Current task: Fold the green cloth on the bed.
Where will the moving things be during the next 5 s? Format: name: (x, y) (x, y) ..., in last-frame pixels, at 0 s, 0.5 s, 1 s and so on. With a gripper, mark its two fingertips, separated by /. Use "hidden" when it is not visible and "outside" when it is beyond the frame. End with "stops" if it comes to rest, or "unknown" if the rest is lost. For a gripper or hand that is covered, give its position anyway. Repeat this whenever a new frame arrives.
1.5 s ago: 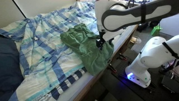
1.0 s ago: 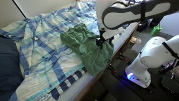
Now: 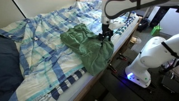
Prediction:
gripper: (109, 41)/(102, 44) (108, 38)/(102, 41) (103, 37)/(99, 40) (100, 36)/(98, 39) (97, 40)/(95, 43) (97, 37)/(95, 39) (99, 36)/(96, 38) (98, 38)/(95, 40) (97, 40)/(94, 41) (96, 42)/(94, 42) (93, 40)/(92, 40)

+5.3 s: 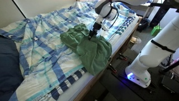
green cloth: (88, 47) (87, 47) (87, 46) (85, 43) (84, 41) (83, 41) (84, 43) stops
gripper: (90, 40)/(89, 40) (87, 40)/(86, 40) (85, 35)/(84, 35) (82, 30)/(81, 29) (81, 26)/(80, 25) (81, 28)/(80, 28) (83, 29)/(80, 28) (93, 30)/(88, 31) (100, 35)/(94, 35) (103, 39)/(97, 39) (103, 40)/(96, 39)

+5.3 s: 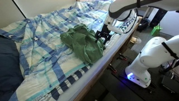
gripper: (104, 44)/(96, 43) (104, 47)/(96, 45) (103, 49)/(95, 47) (99, 50)/(96, 49) (97, 49)/(96, 48) (97, 46)/(95, 46) (97, 46)/(96, 46) (100, 48)/(97, 48) (101, 49)/(98, 48) (100, 49)/(99, 49) (102, 50)/(97, 50)

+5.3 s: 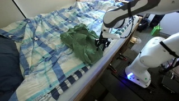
green cloth: (83, 43) (83, 43) (82, 43) (81, 41) (80, 40) (80, 40) (79, 39) (77, 38) (75, 37) (74, 38) (73, 39)
gripper: (103, 50)/(97, 50) (100, 51)/(99, 51) (98, 48)/(98, 48) (92, 40)/(92, 40) (86, 36)/(86, 36) (85, 36)/(85, 36) (83, 33)/(82, 33) (76, 26)/(75, 26) (70, 26)/(70, 26) (67, 28)/(67, 28) (68, 32)/(68, 31)

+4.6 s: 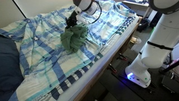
gripper: (67, 28)/(67, 28) (68, 32)/(68, 32) (69, 31)/(66, 30) (71, 19)/(64, 16) (77, 16)/(70, 11) (85, 26)/(78, 22) (92, 34)/(85, 30) (97, 39)/(89, 34) (97, 41)/(90, 36) (96, 41)/(90, 36) (92, 40)/(87, 36)

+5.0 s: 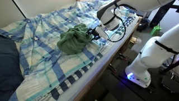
green cloth: (74, 39) (74, 39) (73, 40) (73, 36) (74, 33) (74, 32) (74, 33) (74, 35) stops
gripper: (92, 40)/(87, 36) (88, 39)/(87, 38) (86, 31)/(85, 31) (82, 20)/(82, 19) (84, 16)/(84, 15) (85, 17)/(84, 17) (81, 19)/(81, 18) (80, 24)/(80, 24) (80, 25)/(79, 23) (82, 20)/(77, 15) (84, 21)/(77, 16)

